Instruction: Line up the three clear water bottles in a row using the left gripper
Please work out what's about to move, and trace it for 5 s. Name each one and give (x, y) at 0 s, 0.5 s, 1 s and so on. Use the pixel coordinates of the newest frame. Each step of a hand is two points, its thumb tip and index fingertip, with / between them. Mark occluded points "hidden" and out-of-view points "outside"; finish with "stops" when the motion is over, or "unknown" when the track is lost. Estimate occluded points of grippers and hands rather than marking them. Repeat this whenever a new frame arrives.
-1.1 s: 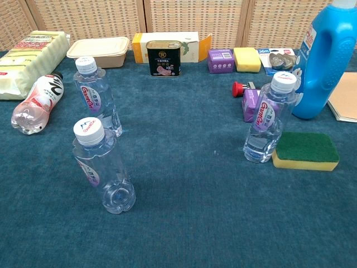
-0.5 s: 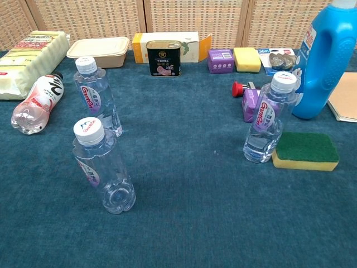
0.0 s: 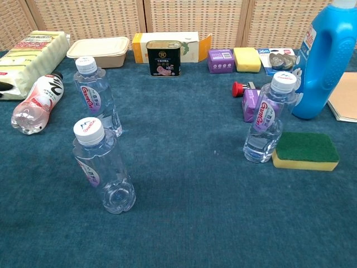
clear water bottle with white cap: (104, 167) (104, 167) (104, 167) (112, 156) (145, 97) (178, 100) (199, 111) (205, 119) (204, 121) stops
left five-fingered robot hand: (0, 165)/(13, 87) (56, 197)/(100, 106) (107, 194)/(136, 112) (124, 178)/(133, 146) (159, 117)/(165, 85) (192, 116)/(195, 85) (211, 126)/(216, 93) (216, 133)/(223, 91) (217, 134)/(225, 77) (184, 73)/(189, 37) (121, 5)/(124, 0)

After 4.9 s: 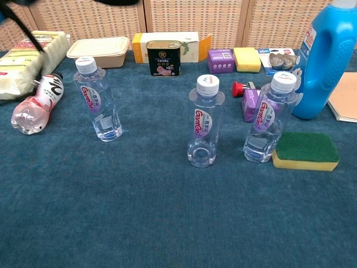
clear water bottle with white cap: (99, 100) (99, 100) (99, 100) (99, 100) (96, 102) (118, 117) (131, 126) (137, 128) (143, 125) stops
left five-fingered robot hand: (139, 1)/(142, 0) (49, 22)/(51, 0) (85, 98)/(85, 44) (109, 117)/(110, 70) (114, 118)/(114, 95) (135, 136)/(137, 114) (148, 146)/(151, 124) (155, 148)/(156, 126) (160, 146)/(161, 123) (161, 146)/(162, 123) (157, 149)/(168, 99)

